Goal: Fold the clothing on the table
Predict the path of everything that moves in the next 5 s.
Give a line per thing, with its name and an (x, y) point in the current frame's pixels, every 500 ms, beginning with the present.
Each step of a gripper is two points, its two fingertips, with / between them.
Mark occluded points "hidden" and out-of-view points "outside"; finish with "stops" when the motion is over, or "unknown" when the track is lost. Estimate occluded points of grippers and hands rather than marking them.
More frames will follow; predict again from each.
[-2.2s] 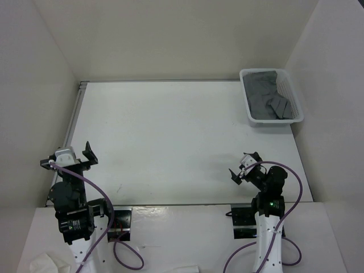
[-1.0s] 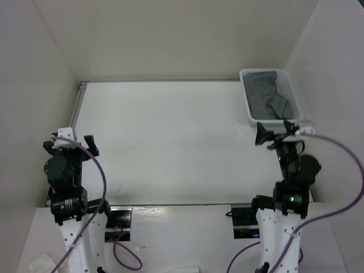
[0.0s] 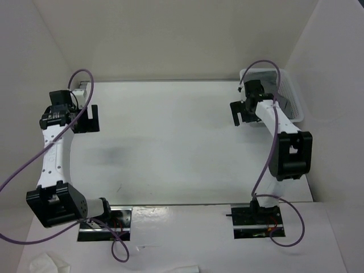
gray pleated skirt: (265, 96) (265, 94) (265, 94) (267, 94) (260, 93) (213, 115) (166, 167) stops
robot's left gripper: (77, 129)/(98, 128) (79, 125)/(100, 124) (81, 129)/(102, 128) (81, 131)/(102, 130) (82, 132)/(102, 132) (78, 134)/(100, 134) (81, 137)/(102, 137) (83, 137)/(103, 136) (76, 136)/(96, 133) (76, 138)/(96, 135) (80, 140)/(99, 138)
robot's right gripper: (238, 125)/(257, 121) (251, 89)/(272, 86) (255, 106)/(271, 106) (262, 100)/(262, 100) (275, 49)/(275, 49) (206, 69)/(207, 66) (201, 113)/(216, 102) (184, 129)/(195, 117) (164, 126)/(173, 116) (156, 121)/(162, 115) (158, 125)/(165, 117)

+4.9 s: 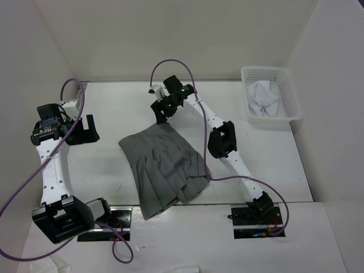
gray pleated skirt: (166, 167) (166, 167) (165, 166) (169, 149) (179, 120) (165, 139) (152, 156) (180, 160) (204, 160) (208, 156) (209, 155)
robot's left gripper: (79, 140)/(98, 137) (81, 142)/(100, 139) (80, 141)/(99, 138) (85, 139)/(104, 137) (108, 133)/(120, 133) (105, 132)/(116, 132) (102, 133)/(115, 134) (105, 136)/(117, 137) (110, 139)/(119, 139) (116, 137)/(126, 140) (113, 134)/(125, 137)
robot's right gripper: (158, 124)/(164, 117) (160, 126)/(166, 119) (161, 128)/(165, 123) (164, 111)/(164, 110) (175, 81)/(175, 81) (137, 112)/(137, 111) (125, 135)/(125, 135) (200, 111)/(200, 110) (214, 135)/(214, 135) (227, 118)/(243, 109) (211, 110)/(227, 101)

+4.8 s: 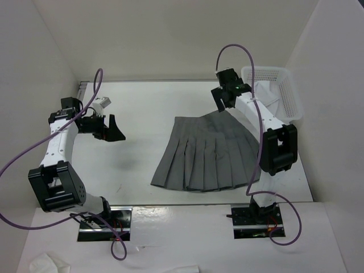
gray pleated skirt: (209, 155) (209, 155) (209, 155) (189, 155) (185, 155) (183, 155) (180, 155) (178, 151) (172, 136) (177, 133) (177, 133)
robot's left gripper: (114, 134)/(125, 138) (111, 135)/(124, 138) (109, 137)/(122, 140) (105, 137)/(120, 140) (104, 138)/(119, 140) (103, 139)/(118, 141) (103, 137)/(118, 140) (97, 136)/(114, 139) (94, 137)/(111, 139) (100, 128)/(115, 129) (127, 112)/(139, 112)
robot's right gripper: (225, 107)/(242, 100) (195, 131)/(208, 120) (202, 138)/(215, 127) (179, 138)/(190, 127) (157, 135)/(167, 124) (159, 126)/(171, 116) (154, 140)/(164, 127) (156, 162)/(163, 147) (150, 141)/(160, 130) (155, 128)/(167, 116) (207, 105)/(222, 100)

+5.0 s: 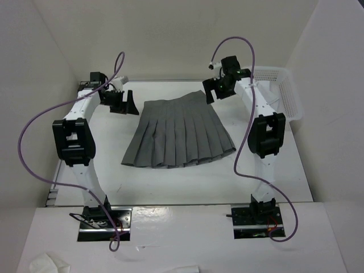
gray pleated skirt: (177, 133) (177, 133) (177, 133) (177, 133) (177, 133) (177, 133) (177, 133) (178, 133) (179, 133) (178, 130) (178, 120)
robot's left gripper: (127, 113)/(138, 113) (129, 100)/(140, 100) (143, 109)/(153, 109) (139, 105)/(150, 105) (141, 105)/(151, 105) (144, 106)/(153, 107) (145, 107)/(153, 108) (146, 108)/(152, 108) (149, 105)/(149, 105) (147, 101)/(147, 101) (143, 97)/(143, 97)
robot's right gripper: (207, 103)/(222, 97) (203, 96)/(215, 91) (204, 103)/(216, 100) (200, 102)/(211, 98) (195, 105)/(205, 101) (197, 100)/(207, 96) (195, 98)/(205, 95) (197, 97)/(200, 97) (199, 97)/(200, 97) (201, 92)/(201, 92) (206, 82)/(206, 82)

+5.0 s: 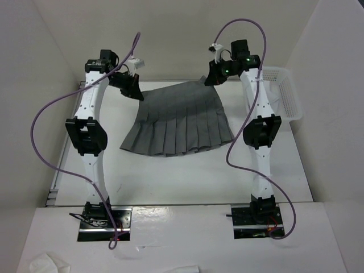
gray pleated skirt: (179, 119) (174, 145) (185, 159) (189, 166) (189, 167) (189, 167) (189, 167) (189, 167) (189, 167) (187, 167) (177, 167)
robot's left gripper: (143, 99)/(143, 99) (143, 134)/(143, 134) (129, 135)/(132, 138) (112, 130)/(117, 134) (103, 122)/(110, 125) (96, 126)/(105, 129) (83, 129)/(95, 131) (72, 131)/(90, 131) stops
robot's right gripper: (205, 85)/(206, 84) (197, 127)/(198, 126) (208, 150)/(209, 149) (205, 194)/(204, 182) (192, 171)/(195, 158) (170, 168)/(172, 154) (156, 179)/(156, 164) (159, 183)/(159, 168) (160, 178)/(160, 172) (158, 174)/(158, 174) (138, 163)/(138, 162)

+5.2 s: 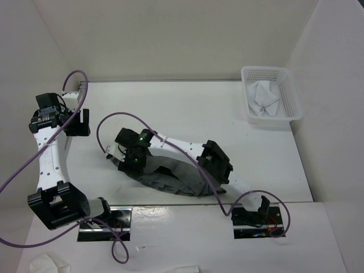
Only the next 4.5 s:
gray pleated skirt: (171, 167) (171, 167) (171, 167) (171, 167) (176, 168) (179, 168) (179, 168) (183, 163) (190, 150) (193, 142)
robot's left gripper: (72, 131)/(89, 131) (76, 131)/(93, 131) (91, 130)/(106, 132) (118, 132)/(130, 137) (127, 137)/(136, 142) (125, 137)/(134, 141) (112, 134)/(127, 140) (107, 136)/(123, 141) (104, 136)/(120, 141) (101, 136)/(117, 141)
robot's right gripper: (136, 178)/(138, 166) (152, 171)/(154, 153) (167, 174)/(171, 157) (171, 176)/(175, 159) (180, 178)/(184, 161) (183, 174)/(188, 157) (176, 179)/(180, 163) (179, 180)/(183, 164) (186, 151)/(191, 135) (171, 146)/(173, 129)

